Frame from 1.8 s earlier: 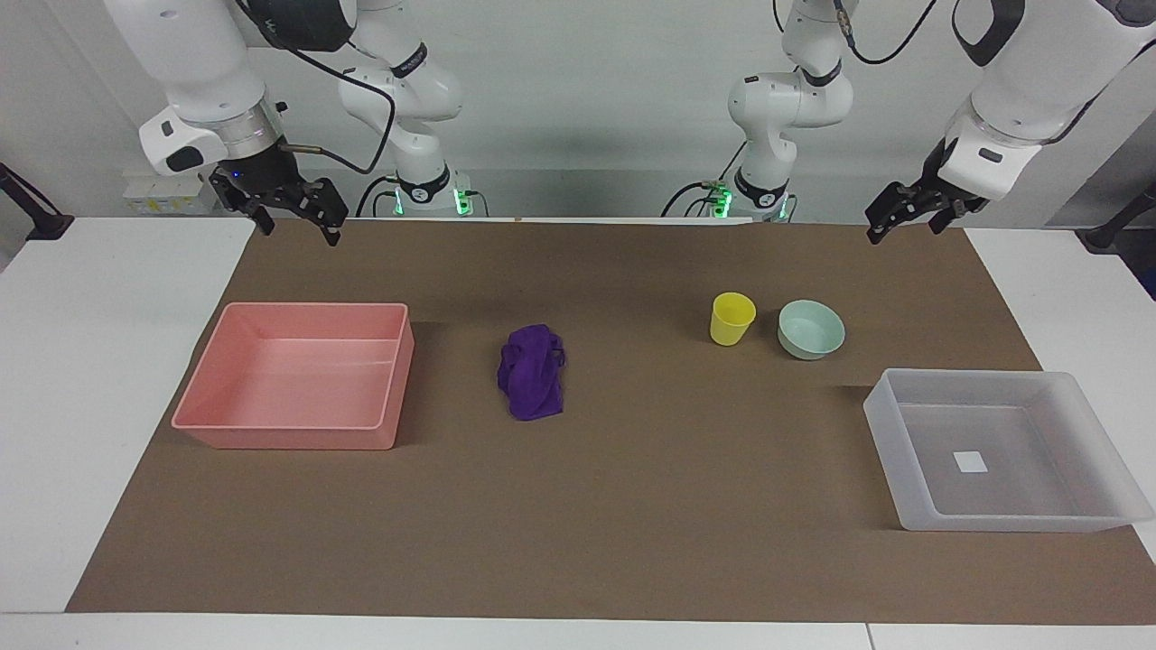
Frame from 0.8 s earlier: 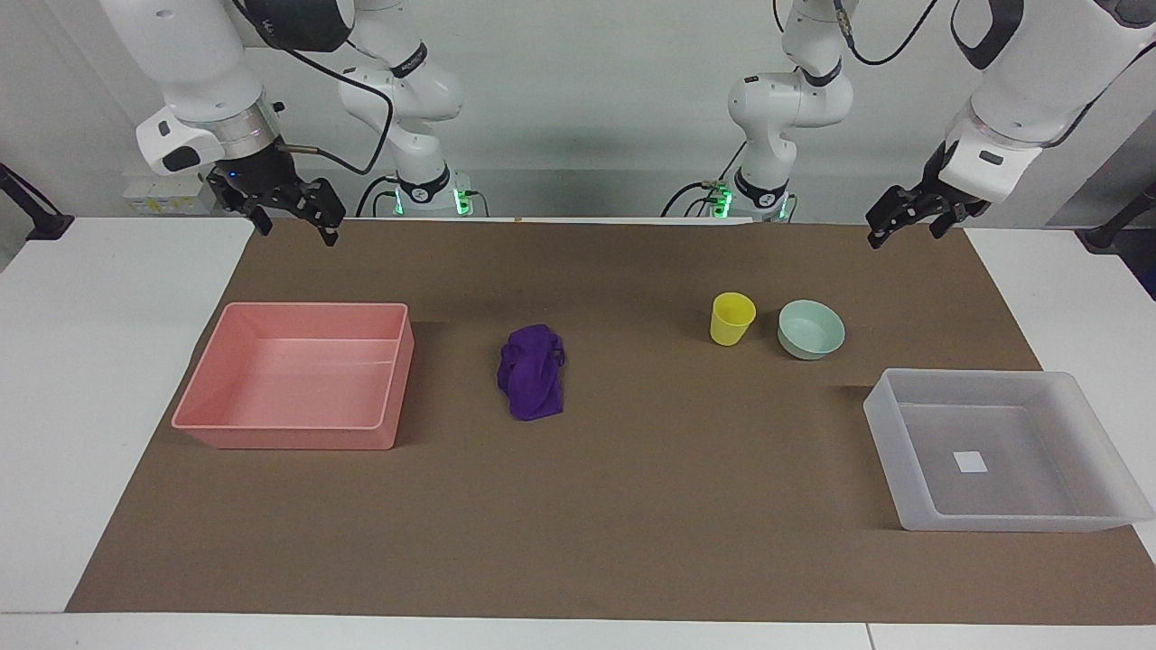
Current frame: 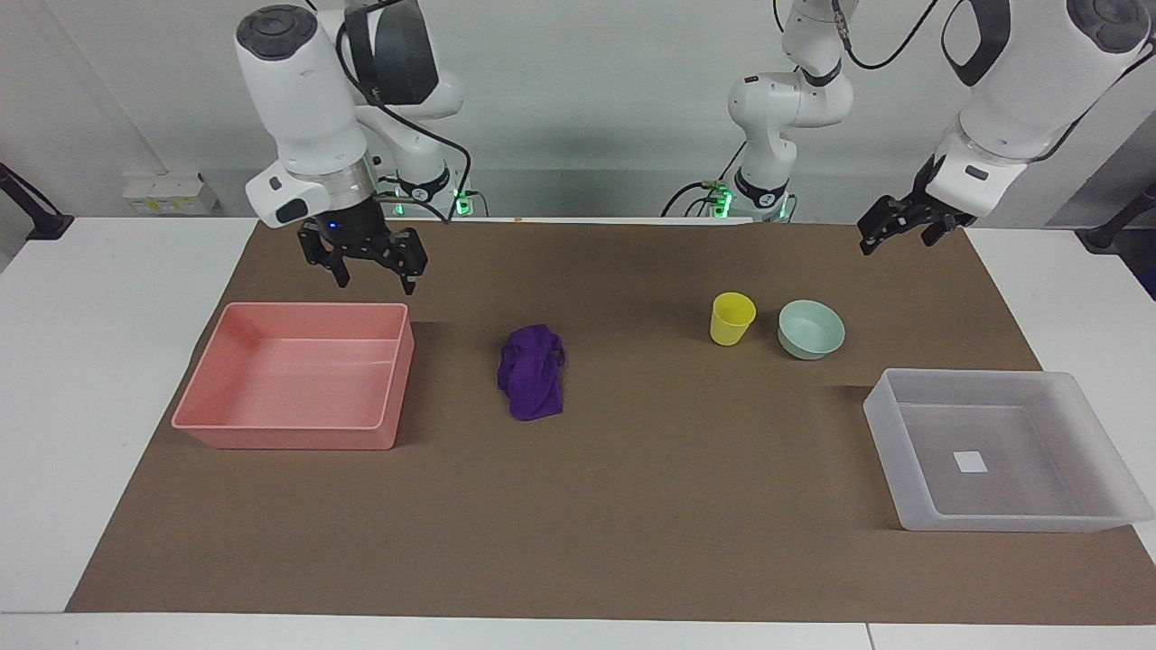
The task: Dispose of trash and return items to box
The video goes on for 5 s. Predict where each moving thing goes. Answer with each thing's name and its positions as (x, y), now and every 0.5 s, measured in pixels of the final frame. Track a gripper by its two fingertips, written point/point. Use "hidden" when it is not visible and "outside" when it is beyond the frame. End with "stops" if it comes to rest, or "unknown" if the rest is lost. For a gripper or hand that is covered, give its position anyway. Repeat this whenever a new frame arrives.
purple cloth: (531, 372) (531, 372) (531, 372) (531, 372) (531, 373) (443, 338) (353, 320) (320, 326) (344, 355) (357, 374) (358, 376)
pale green bowl: (811, 329) (811, 329) (811, 329) (811, 329) (808, 324) (903, 320) (978, 369) (993, 424) (972, 444) (963, 451) (963, 451)
robot's left gripper: (860, 270)/(915, 261) (827, 324)/(872, 315) (813, 326)/(853, 318) (821, 328)/(832, 326) (842, 314)/(844, 313) (924, 293)/(925, 292) (1024, 385)/(1026, 385) (1012, 431)/(1014, 430) (986, 440)/(1004, 438) (957, 421)/(1011, 421) (834, 337)/(889, 340)
robot's right gripper: (379, 294)/(438, 301) (471, 338)/(525, 341) (495, 352)/(544, 353) (511, 359)/(541, 358) (506, 344)/(509, 345) (420, 305)/(424, 305) (327, 297)/(330, 297) (319, 314)/(322, 314) (328, 330)/(338, 333) (296, 306)/(343, 320) (294, 259)/(351, 272)

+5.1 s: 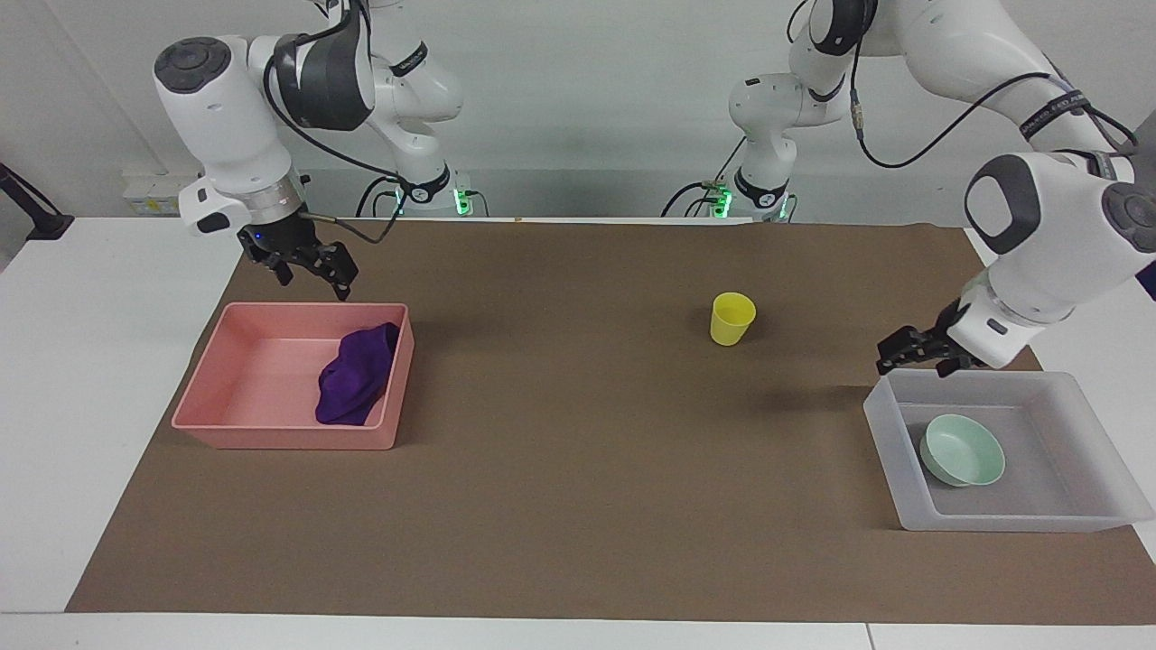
yellow cup: (732, 318) (732, 318) (732, 319) (755, 321) (925, 326) (994, 405) (980, 428) (974, 444) stops
robot's left gripper: (808, 322)/(861, 327) (735, 302)/(781, 310) (742, 331)/(754, 333) (789, 321)/(791, 322) (945, 328)/(946, 328) (1009, 421)/(1010, 421) (994, 440)/(996, 440) (988, 444)/(1013, 440) (966, 362)/(1021, 359) (893, 276)/(951, 273) (886, 251)/(951, 244)

